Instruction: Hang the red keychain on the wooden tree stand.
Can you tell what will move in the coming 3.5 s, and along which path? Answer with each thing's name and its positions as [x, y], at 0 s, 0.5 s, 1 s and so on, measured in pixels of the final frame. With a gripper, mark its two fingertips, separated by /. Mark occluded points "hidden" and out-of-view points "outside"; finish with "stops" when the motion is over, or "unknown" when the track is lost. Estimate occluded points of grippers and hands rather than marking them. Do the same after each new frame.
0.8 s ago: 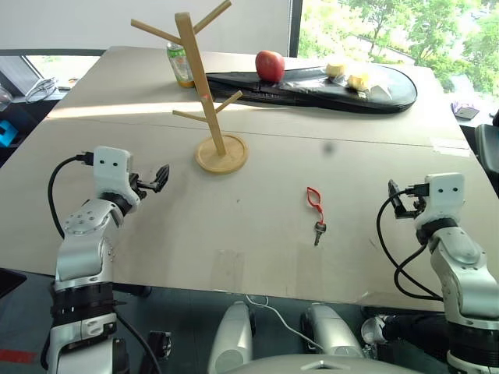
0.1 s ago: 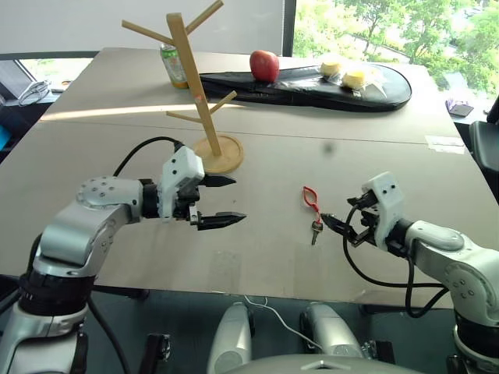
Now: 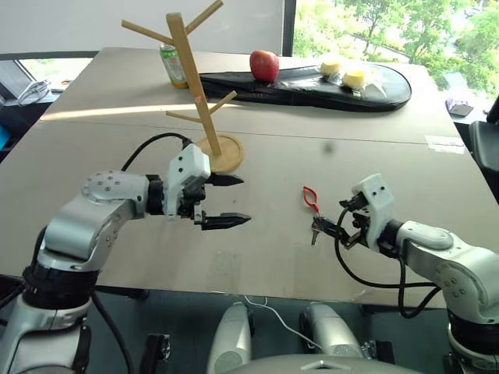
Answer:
red keychain with keys: [315, 214] [315, 214] [315, 214] [303, 190] [263, 137] [217, 117] [209, 115] [202, 113]
left gripper: [244, 182]/[252, 217] [248, 179]/[255, 216] [251, 177]/[258, 214] [234, 158]/[248, 189] [187, 128]/[211, 144] [138, 127]/[167, 135] [133, 122]/[162, 130] [127, 118]/[158, 126]
right gripper: [313, 220]/[343, 202] [313, 219]/[332, 204] [314, 215]/[323, 206] [303, 188]/[307, 184] [263, 139]/[267, 134] [219, 120]/[224, 111] [230, 139]/[241, 118] [242, 158]/[259, 124]

